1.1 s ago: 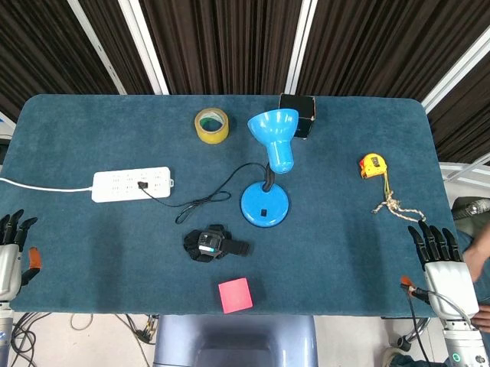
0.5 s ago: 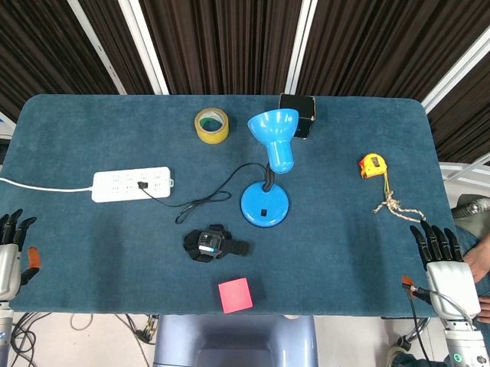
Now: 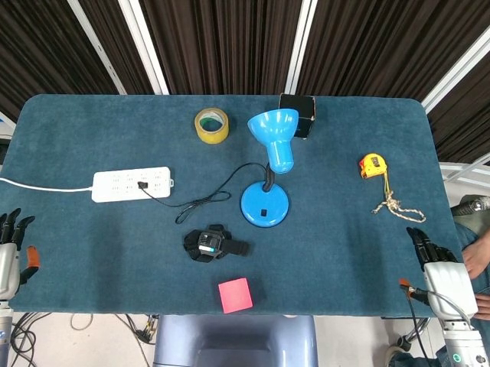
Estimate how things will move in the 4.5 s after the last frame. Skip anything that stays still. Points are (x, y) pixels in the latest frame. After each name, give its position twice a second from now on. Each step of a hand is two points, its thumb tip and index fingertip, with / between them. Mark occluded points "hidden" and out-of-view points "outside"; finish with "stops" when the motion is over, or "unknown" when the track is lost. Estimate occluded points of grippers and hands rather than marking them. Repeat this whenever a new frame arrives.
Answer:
right robot hand: (401, 280)/(407, 228) (369, 261)/(360, 217) (321, 253)/(309, 214) (289, 248)/(280, 212) (278, 246)/(268, 210) (275, 247)/(264, 211) (274, 248)/(262, 212) stops

